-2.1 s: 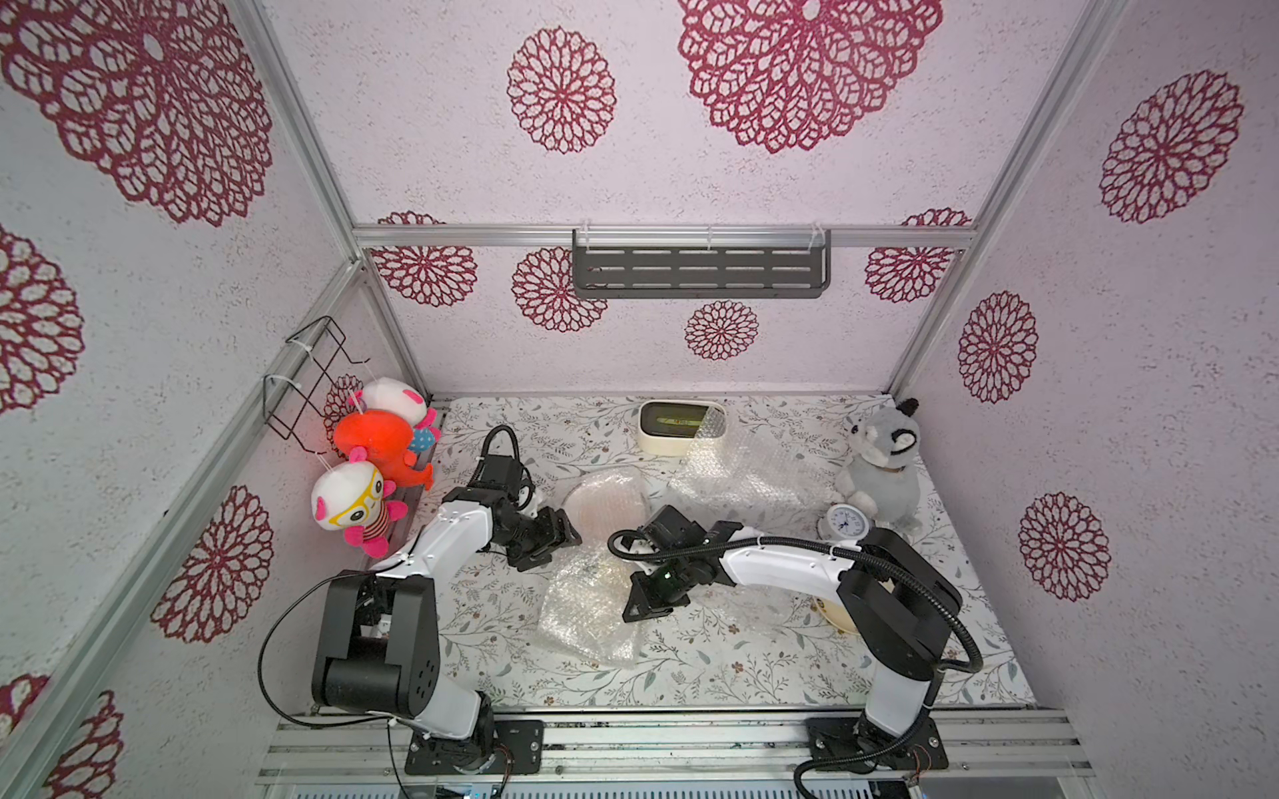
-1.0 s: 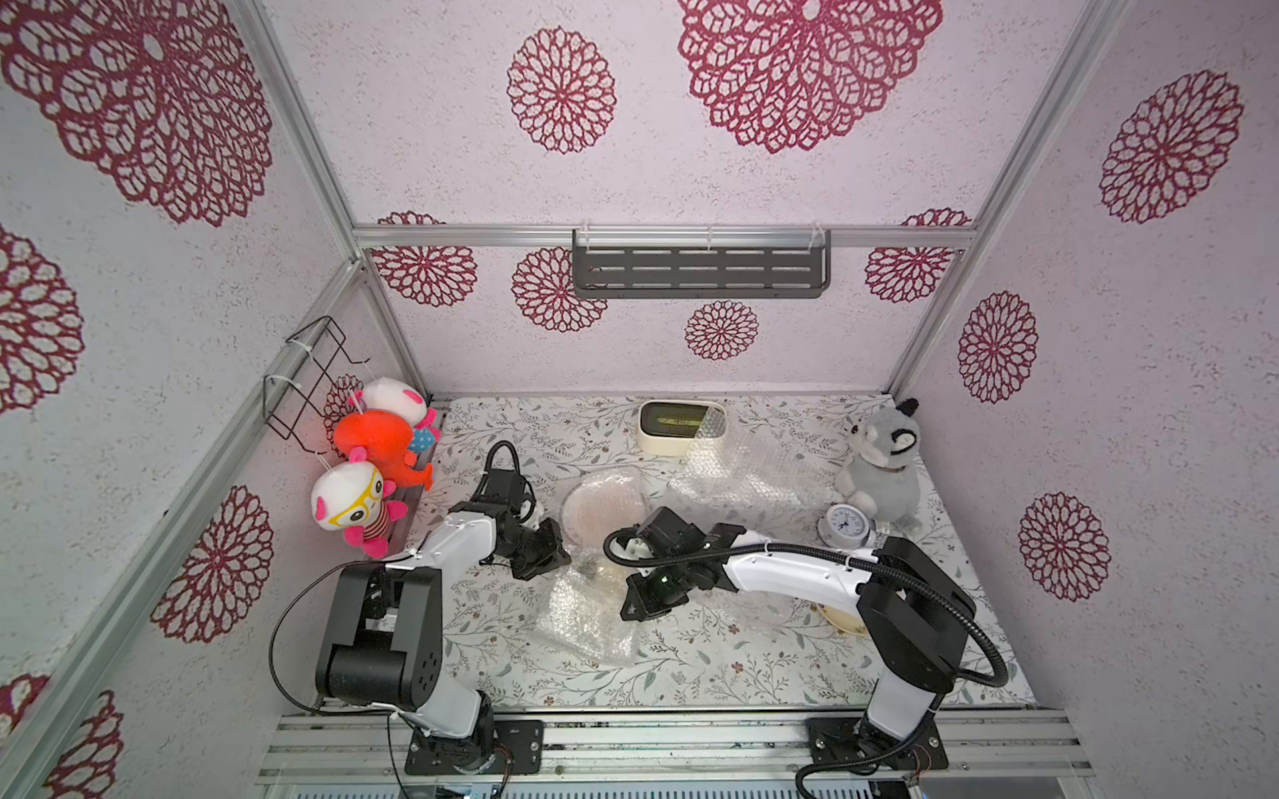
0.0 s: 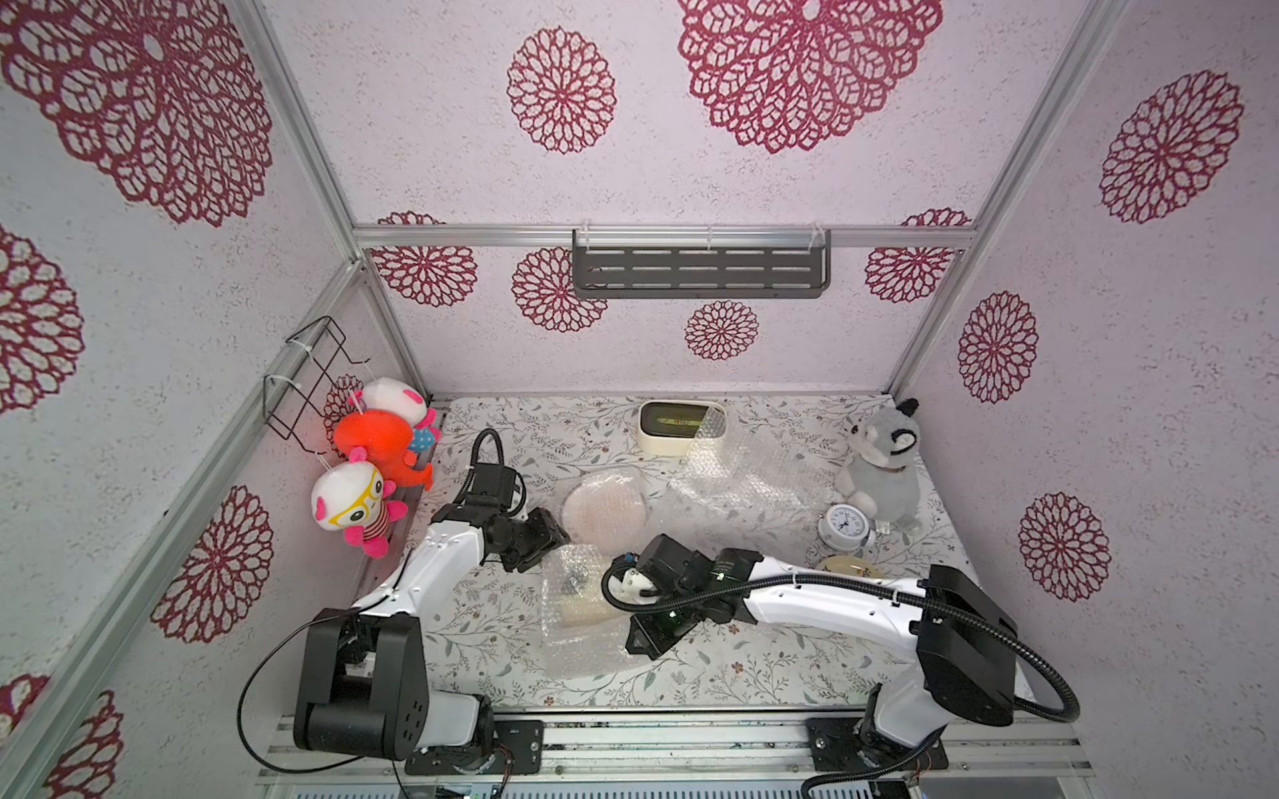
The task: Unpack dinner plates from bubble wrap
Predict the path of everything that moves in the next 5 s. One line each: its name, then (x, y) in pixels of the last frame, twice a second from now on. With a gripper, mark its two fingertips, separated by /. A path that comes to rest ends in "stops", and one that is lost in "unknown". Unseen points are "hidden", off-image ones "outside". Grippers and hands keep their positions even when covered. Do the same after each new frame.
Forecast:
cream plate with dark patch: (589, 589) (589, 589) (588, 590) (578, 577) (564, 559) (558, 566) (560, 563) (560, 563) (560, 563) (558, 570) (558, 590)
clear bubble wrap sheet: (596, 609) (596, 611) (595, 608) (584, 591) (573, 570) (582, 567) (589, 575) (589, 575) (589, 575) (581, 582) (580, 601)
robot's left gripper: (549, 554)/(569, 539) (539, 600)/(562, 576) (562, 588)/(563, 587) (530, 566)/(531, 565) (536, 542)/(537, 541) (606, 504)/(616, 492) (643, 512)/(660, 495) (642, 516)/(659, 500) (641, 516)/(657, 500) (595, 516)/(621, 497) (565, 543)/(604, 509)
robot's right gripper: (629, 650)/(632, 648) (637, 653)/(640, 650) (642, 640)/(643, 640) (613, 598)/(615, 597) (627, 597)/(652, 585) (653, 565)/(687, 563) (657, 551)/(689, 554) (605, 563)/(641, 556) (599, 569)/(627, 563) (586, 575)/(588, 574) (629, 581)/(630, 581)

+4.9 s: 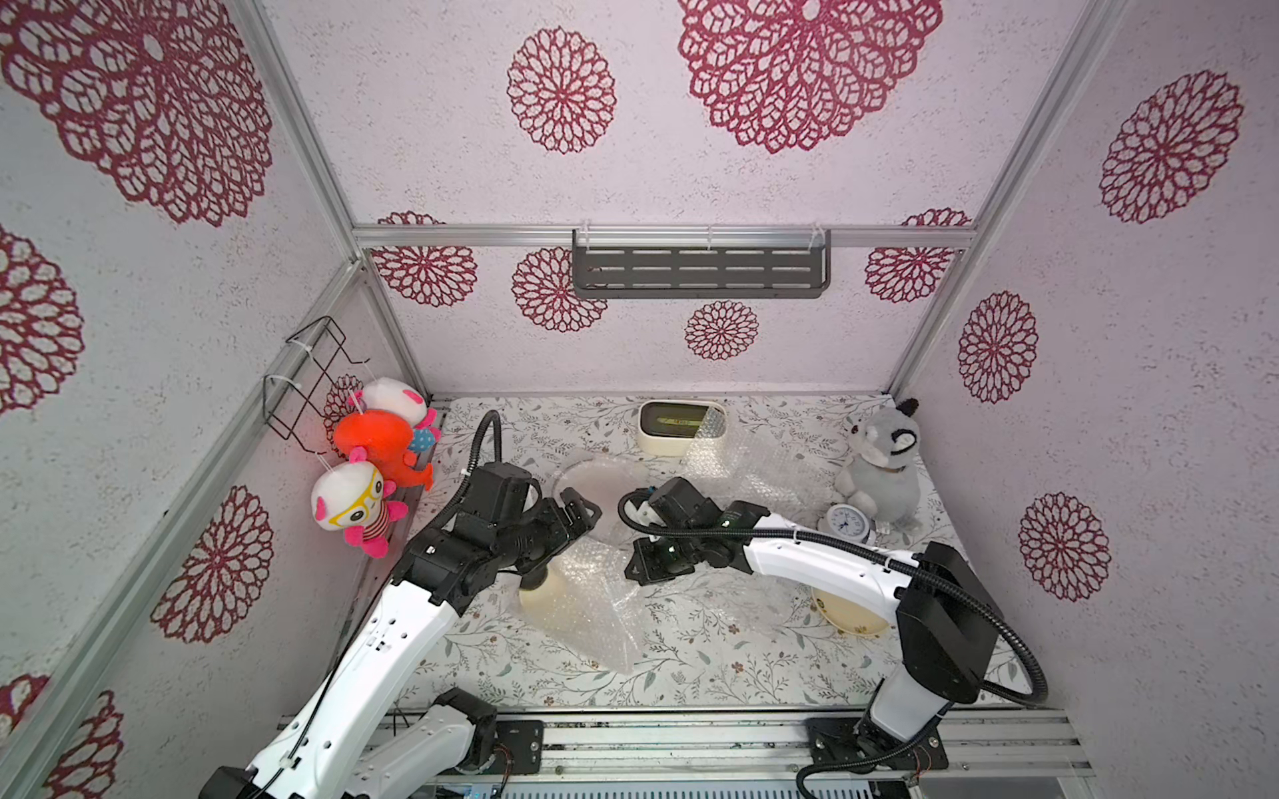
clear bubble wrap sheet: (580, 599) (583, 609) (579, 605) (578, 602) (582, 603) (592, 607) (602, 611) stops
robot's left gripper: (561, 545)/(600, 512) (561, 585)/(599, 548) (565, 611)/(597, 576) (569, 611)/(585, 594) (576, 603)/(577, 601) (555, 642)/(556, 640) (531, 633)/(551, 609) (520, 616)/(543, 588) (522, 619)/(545, 593) (528, 617)/(546, 596) (531, 611)/(537, 605)
robot's right gripper: (626, 575)/(627, 575) (628, 582)/(629, 581) (610, 573)/(611, 573) (604, 580)/(605, 580) (608, 580)/(609, 579) (647, 562)/(648, 562) (673, 582)/(674, 582) (683, 590)/(685, 590) (683, 589)/(685, 589) (678, 594)/(691, 593) (674, 594)/(696, 592)

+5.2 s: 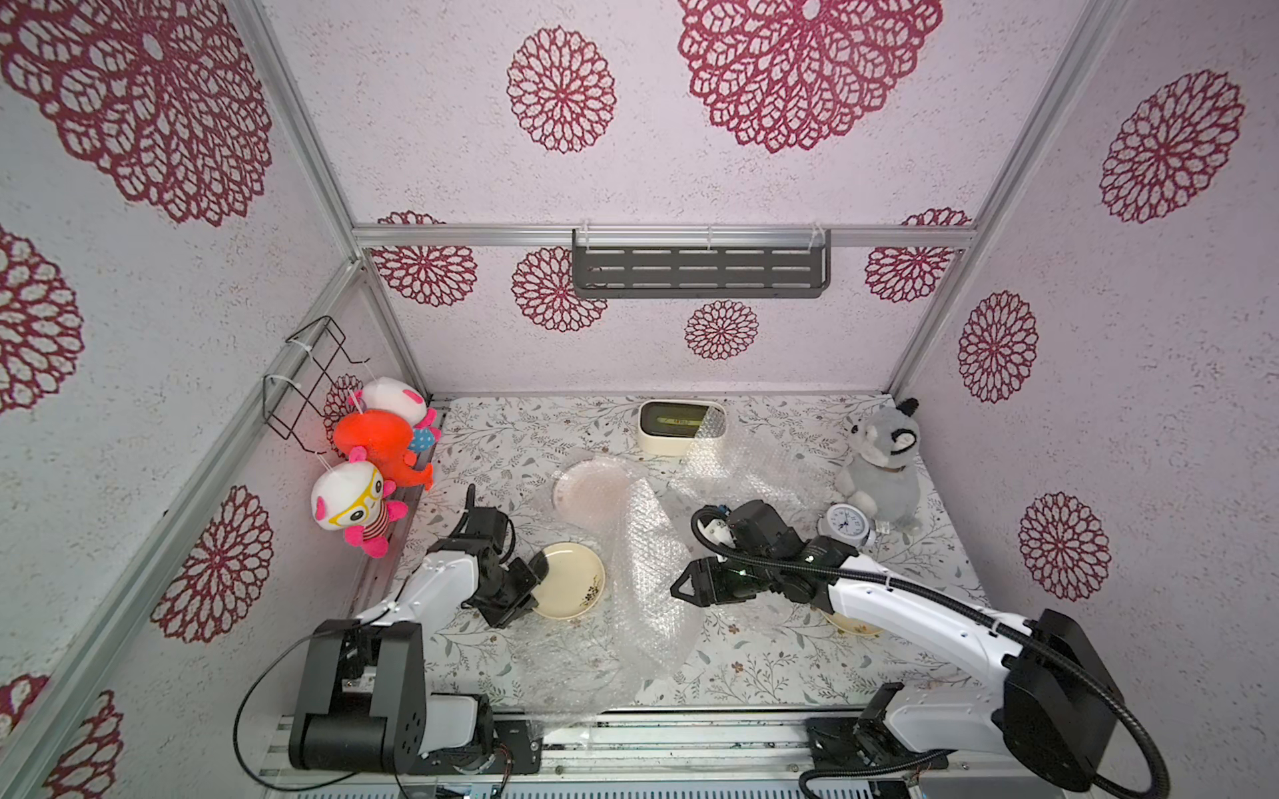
cream plate with dark patch: (566, 579) (550, 554) (525, 546) (513, 541) (508, 541) (502, 541) (500, 511) (503, 475) (531, 455) (615, 478) (719, 493)
clear bubble wrap sheet: (610, 609) (590, 602) (568, 612) stops
robot's left gripper: (531, 608)/(534, 605) (511, 572)/(513, 571) (481, 558)/(483, 556) (473, 551)/(475, 550) (467, 553)/(469, 551) (462, 552)/(464, 551) (457, 520)/(459, 518) (466, 494)/(467, 492) (496, 470)/(497, 468) (579, 496)/(580, 494) (677, 493)/(678, 492)
robot's right gripper: (673, 592)/(694, 590) (669, 596)/(687, 595) (665, 574)/(690, 571) (590, 560)/(609, 558) (585, 607)/(603, 605) (592, 612)/(609, 610) (590, 609)/(608, 607) (586, 587)/(605, 584) (651, 508)/(676, 511) (699, 489)/(730, 496) (742, 482)/(776, 492)

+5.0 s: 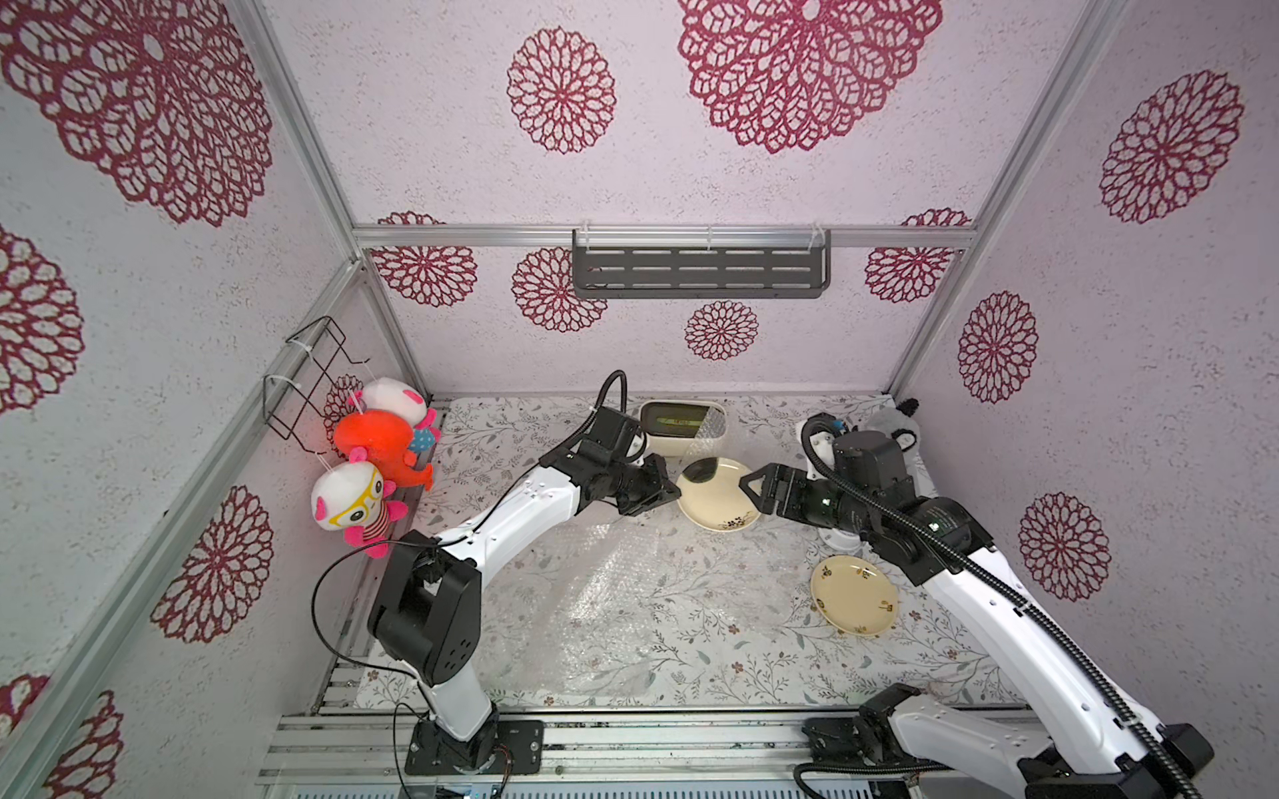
cream plate with dark patch: (719, 493) (748, 485) (763, 488) (769, 491) (769, 502) (785, 524) (823, 561) (846, 594) (848, 607) stops
robot's left gripper: (677, 493)/(678, 492) (703, 484)/(705, 483) (721, 488)/(723, 487) (723, 496)/(726, 494) (711, 503)/(732, 488) (661, 493)/(692, 471) (633, 501)/(669, 478) (605, 515)/(641, 489) (591, 513)/(628, 486) (583, 527)/(622, 500) (565, 551)/(607, 524)
robot's right gripper: (742, 482)/(776, 492) (781, 512)/(807, 528) (782, 499)/(794, 509) (794, 503)/(797, 505) (795, 520)/(798, 522) (799, 531)/(802, 533) (842, 581)/(845, 584) (870, 619)/(872, 623) (868, 631)/(870, 635) (870, 625)/(871, 630) (867, 623)/(875, 646)

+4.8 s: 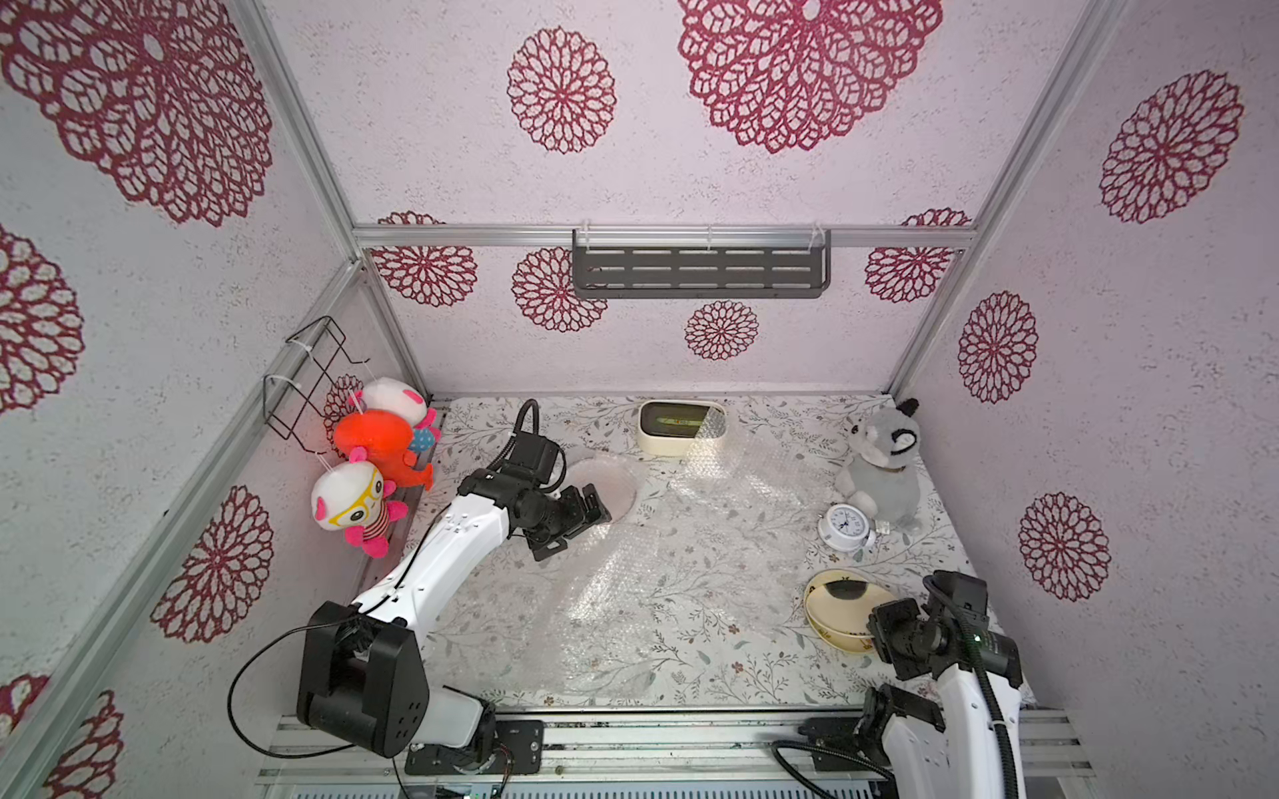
robot's left gripper: (567, 544)/(610, 517) (564, 553)/(607, 525) (561, 564)/(604, 535) (558, 561)/(601, 532) (555, 559)/(597, 530) (546, 552)/(586, 520) (522, 534)/(559, 498) (501, 513)/(529, 475) (515, 488)/(539, 456) (528, 489)/(548, 462) (542, 490)/(555, 473)
robot's right gripper: (869, 628)/(872, 637) (865, 623)/(877, 655) (862, 614)/(878, 657) (860, 607)/(879, 658) (868, 594)/(890, 647) (895, 492)/(913, 536) (735, 443)/(760, 468) (650, 475)/(671, 487) (633, 481)/(652, 492) (618, 475)/(636, 486) (606, 456)/(623, 469)

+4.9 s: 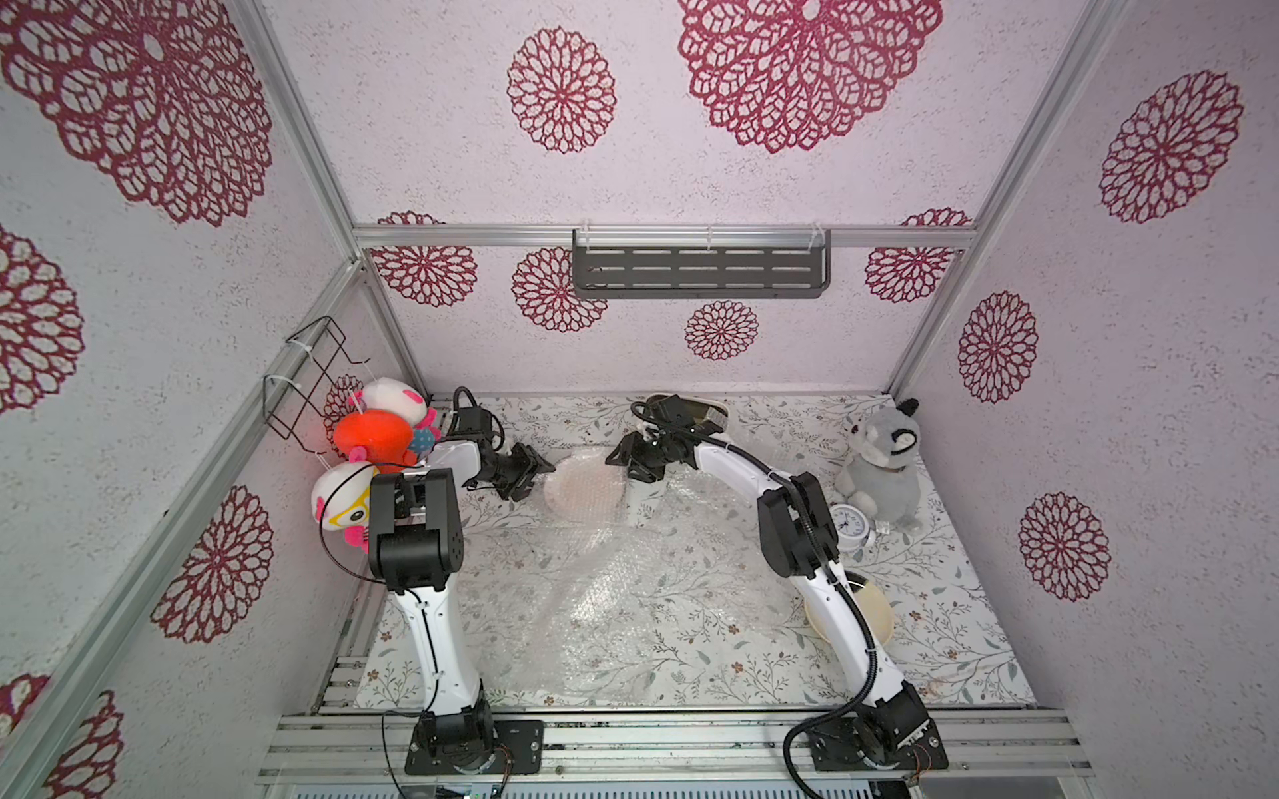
robot's left gripper: (541, 487)/(555, 468) (547, 491)/(552, 485) (547, 496)/(551, 490) (553, 497)/(556, 493) stops
robot's right gripper: (607, 459)/(623, 470) (618, 459)/(642, 470) (583, 478)/(626, 476) (585, 511)/(626, 498) (583, 518)/(620, 501) (589, 517)/(619, 502) (603, 505)/(609, 502) (592, 506)/(615, 496) (580, 509)/(613, 496) (605, 500)/(610, 498) (593, 501)/(618, 492)

